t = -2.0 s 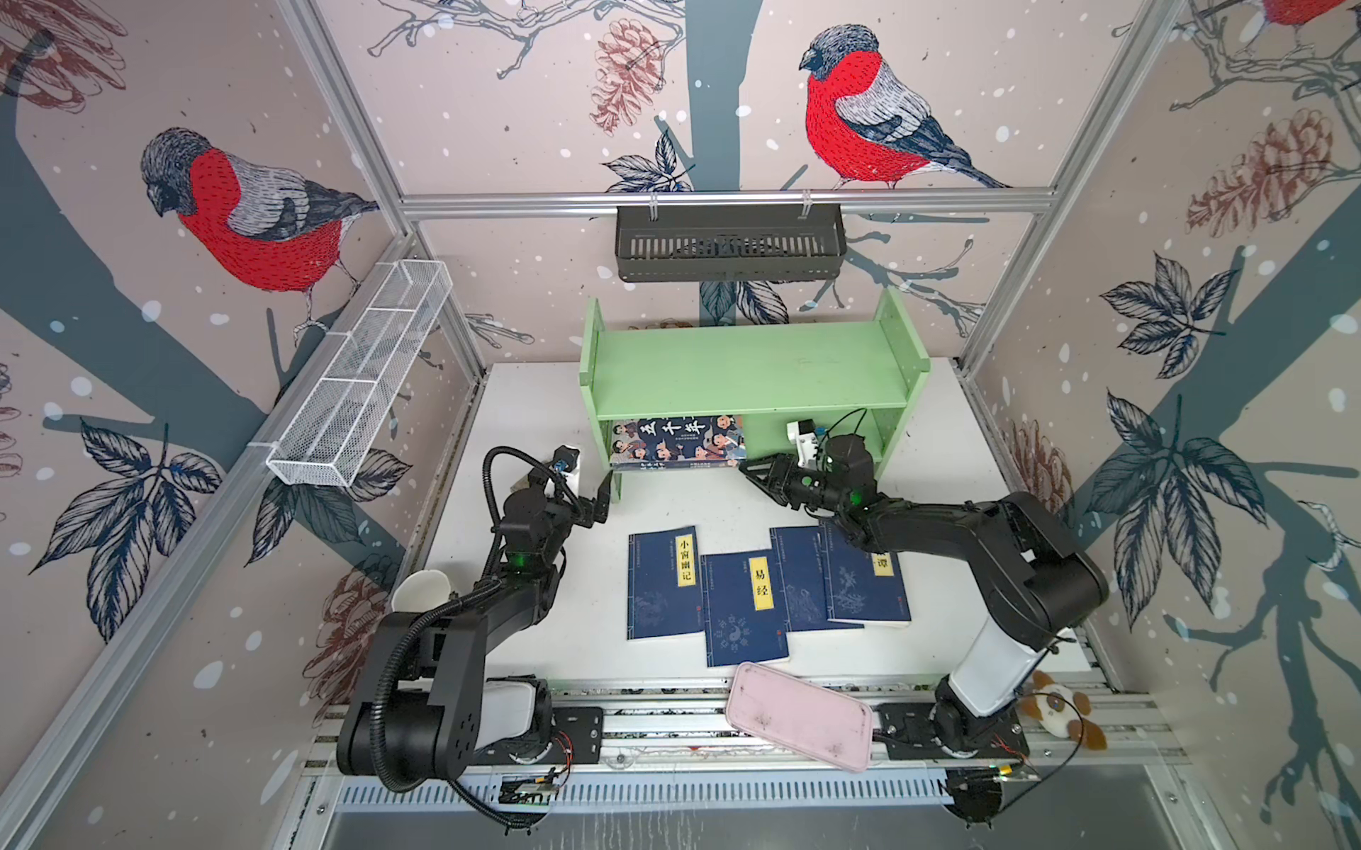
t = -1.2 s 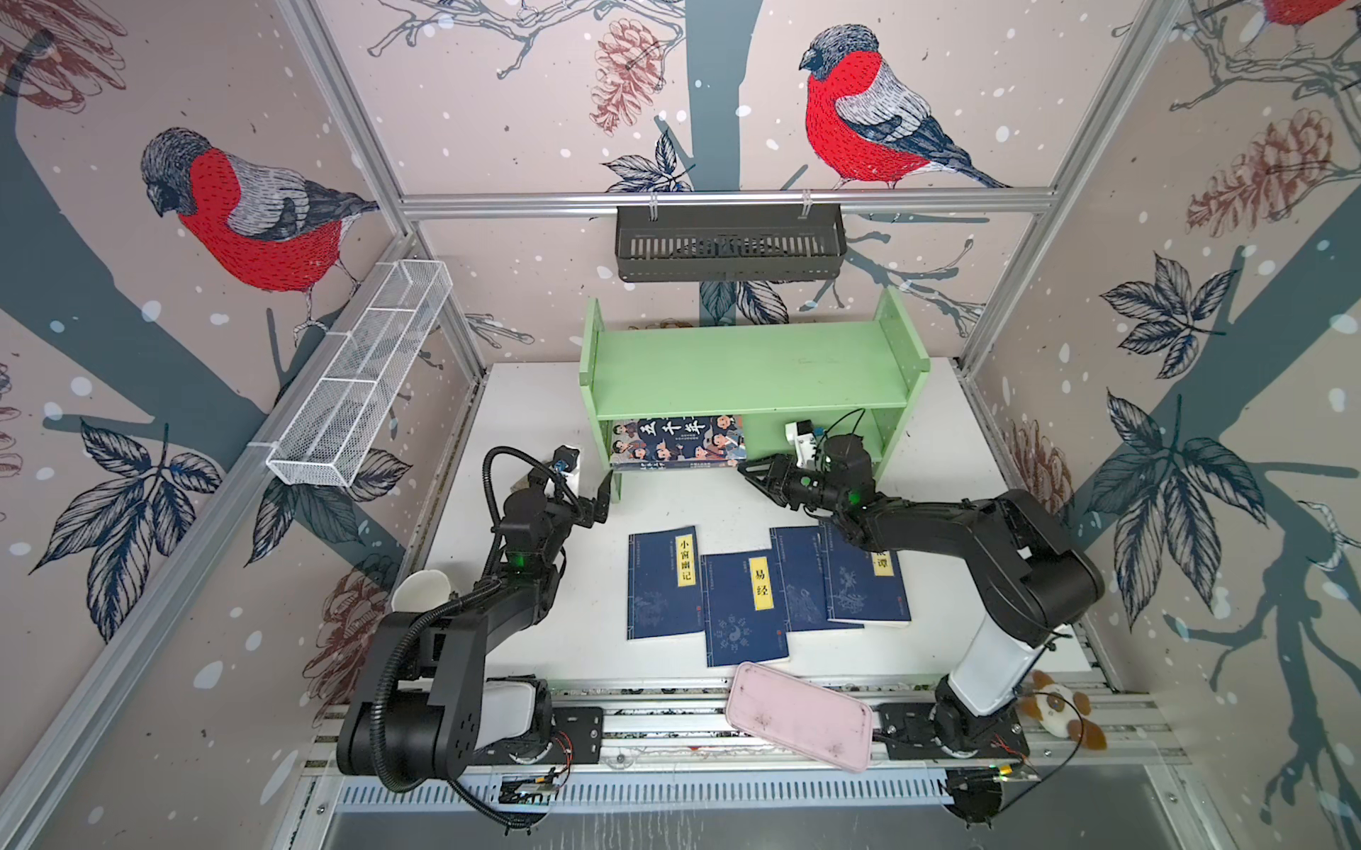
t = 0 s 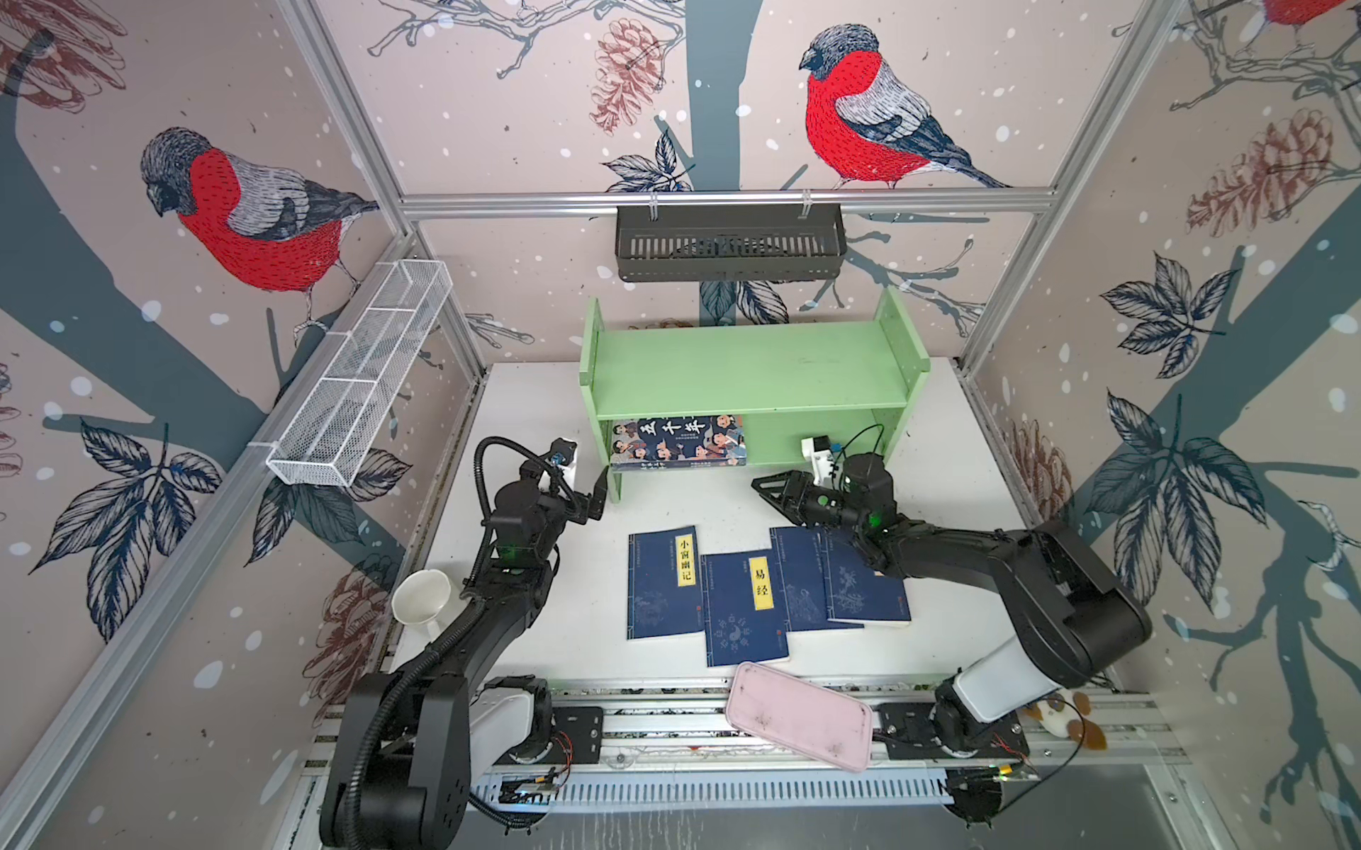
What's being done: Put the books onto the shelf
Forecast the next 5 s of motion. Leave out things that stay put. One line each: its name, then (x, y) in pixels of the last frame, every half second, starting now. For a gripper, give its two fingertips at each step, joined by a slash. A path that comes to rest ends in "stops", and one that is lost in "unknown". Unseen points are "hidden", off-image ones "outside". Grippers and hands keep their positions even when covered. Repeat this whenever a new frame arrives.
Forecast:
robot's left gripper: (556, 452)/(605, 468) (567, 450)/(614, 473) (645, 492)/(676, 519) (691, 505)/(716, 534) (736, 534)/(758, 564) (768, 537)/(791, 560) (780, 552)/(808, 566) (793, 550)/(823, 563) stops
robot's right gripper: (753, 484)/(760, 492) (787, 511)/(800, 518) (816, 552)/(832, 561) (886, 543)/(906, 565) (882, 545)/(901, 565) (876, 560)/(894, 575) (875, 556)/(887, 566) (874, 555)/(892, 569) (865, 553)/(879, 567) (869, 554)/(878, 563) (866, 556)/(868, 558)

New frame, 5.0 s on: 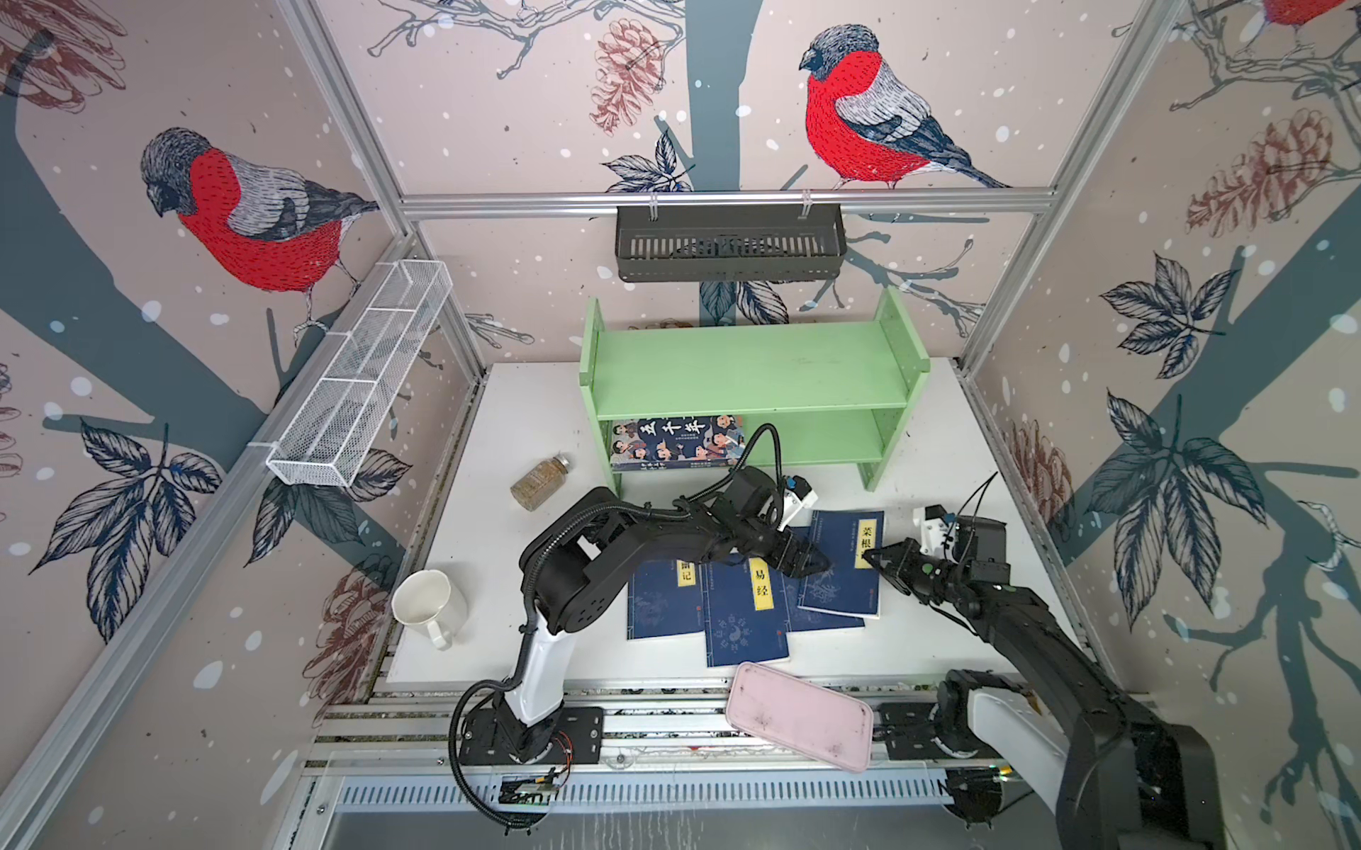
blue book with yellow label: (842, 561) (840, 546) (836, 546) (812, 561) (802, 527) (751, 404) (710, 359) (691, 355) (687, 370) (700, 386) (699, 415)
robot's left gripper: (803, 547)/(829, 566) (784, 521)/(811, 539) (767, 528)/(794, 543) (786, 532)/(798, 540) (790, 506)/(792, 508) (734, 392)/(737, 396) (685, 350)/(686, 350) (666, 347)/(666, 347) (660, 364)/(660, 364) (654, 370)/(663, 374) (640, 401)/(649, 406)
robot's right gripper: (866, 556)/(868, 558) (865, 540)/(867, 542) (860, 537)/(861, 538) (834, 547)/(835, 547) (845, 510)/(858, 511) (871, 477)/(878, 471) (752, 455)/(761, 445) (744, 445)/(757, 434) (721, 428)/(727, 419) (733, 411)/(734, 410) (747, 452)/(747, 450)

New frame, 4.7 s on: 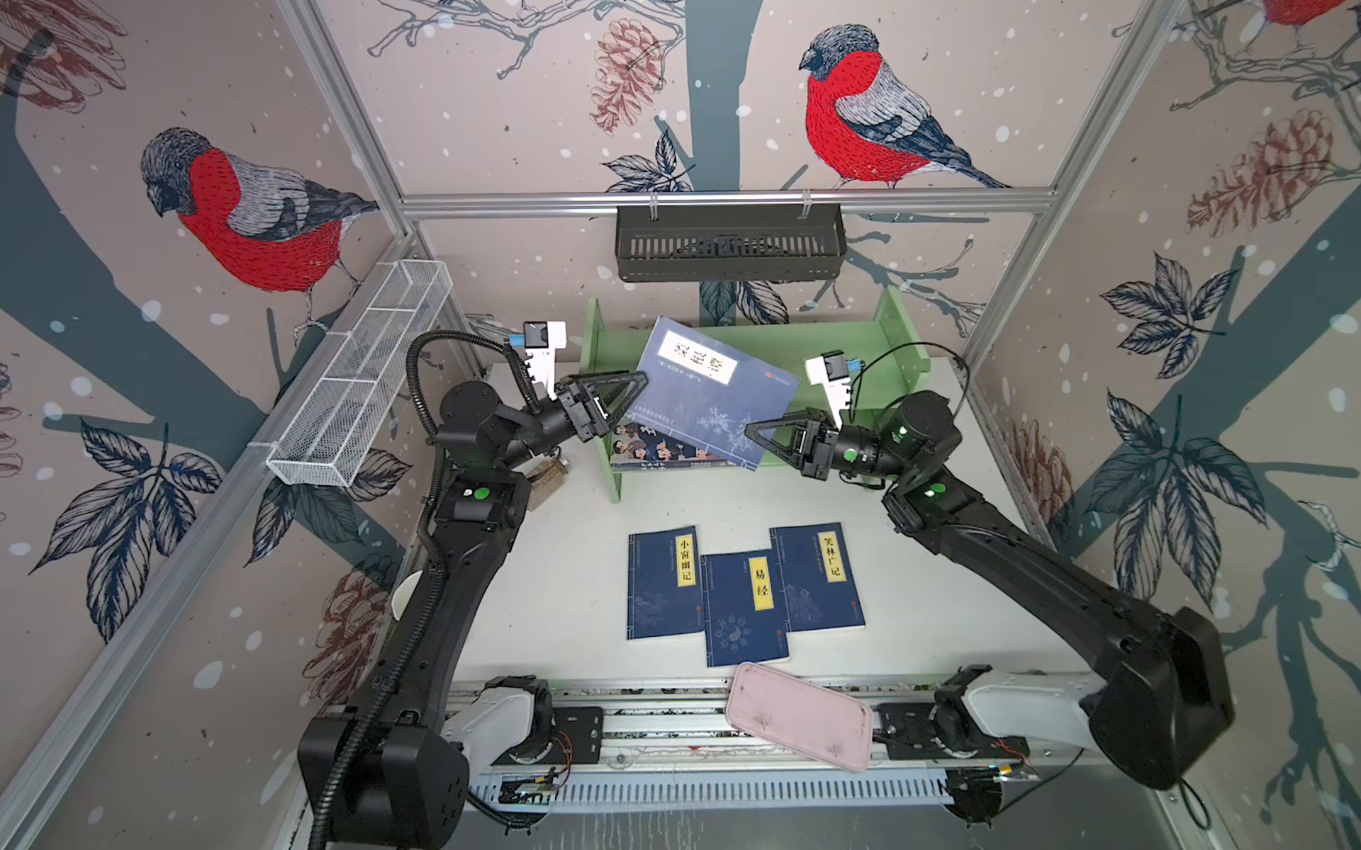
blue book with yellow label: (710, 393) (693, 420) (684, 408) (682, 404) (680, 384) (679, 363) (683, 363) (688, 368) stops
robot's left gripper: (630, 374)/(645, 378) (647, 413)/(649, 417) (641, 405)/(643, 405) (627, 398)/(640, 400) (584, 370)/(616, 382) (593, 381)/(624, 393) (597, 386)/(626, 399) stops
robot's right gripper: (746, 429)/(746, 428) (738, 447)/(738, 445) (731, 451)/(729, 448) (731, 423)/(731, 422) (721, 390)/(722, 391) (710, 382)/(712, 383) (715, 383)/(717, 386) (719, 380)/(729, 387) (741, 370)/(761, 375) (730, 358)/(748, 362) (720, 363)/(738, 366)

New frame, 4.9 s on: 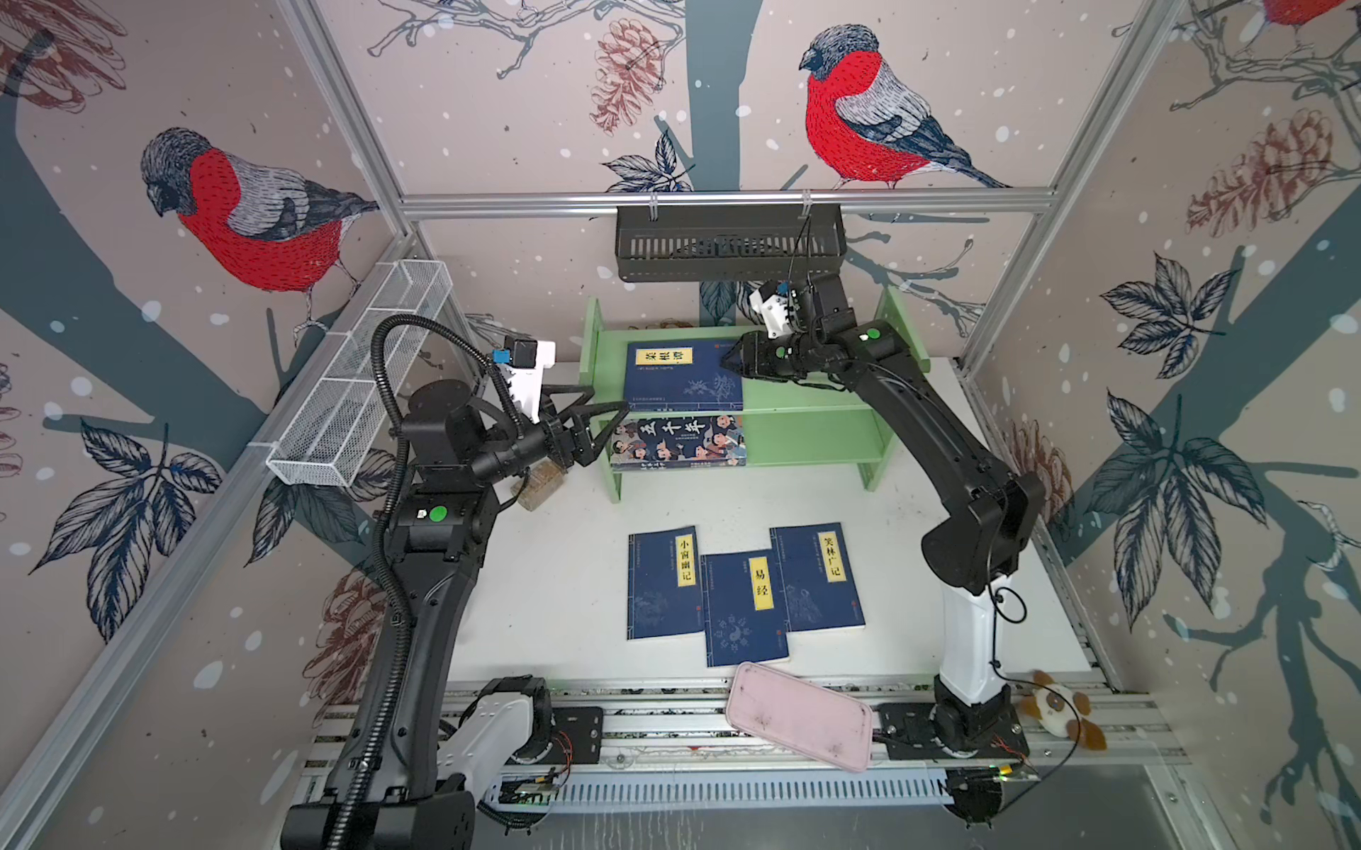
blue book with yellow label: (685, 374) (678, 376) (673, 378) (669, 379) (666, 380) stops
robot's left gripper: (594, 388)/(626, 405) (592, 391)/(625, 407) (575, 384)/(616, 401) (554, 398)/(601, 419) (560, 429)/(604, 453) (562, 425)/(606, 449) (562, 420)/(605, 442) (559, 416)/(603, 437) (557, 414)/(600, 433) (557, 410)/(600, 427) (555, 405)/(598, 421)
robot's right gripper: (720, 363)/(738, 366) (714, 363)/(731, 366) (706, 367)/(723, 370) (703, 364)/(723, 369) (718, 380)/(737, 385) (709, 383)/(724, 387) (703, 384)/(716, 388) (701, 379)/(717, 383) (727, 385)/(737, 386) (699, 429)/(705, 428) (687, 420)/(692, 420)

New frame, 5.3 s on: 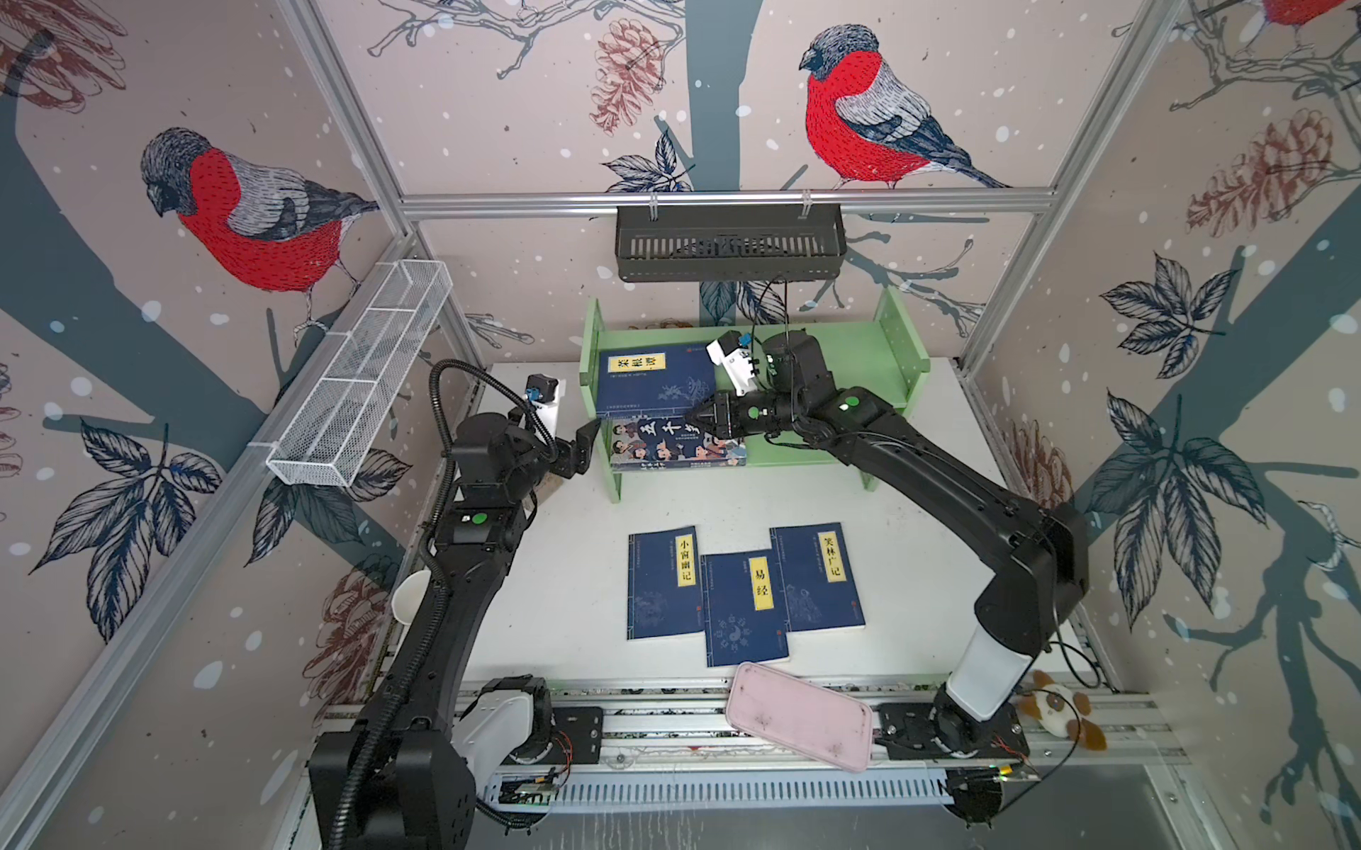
robot's left gripper: (555, 405)/(598, 420) (554, 405)/(597, 420) (551, 405)/(593, 419) (552, 421)/(599, 442) (619, 462)/(652, 485) (706, 514)/(732, 542) (757, 543)/(784, 565) (773, 554)/(801, 573) (774, 548)/(807, 567) (780, 542)/(813, 559) (791, 548)/(823, 564)
robot's right gripper: (684, 417)/(690, 416) (683, 418)/(690, 417) (687, 422)/(696, 421) (736, 463)/(753, 456) (786, 548)/(810, 551) (836, 544)/(858, 558) (836, 561)/(856, 574) (841, 555)/(857, 565) (848, 555)/(865, 565) (849, 562)/(869, 574) (854, 570)/(875, 586)

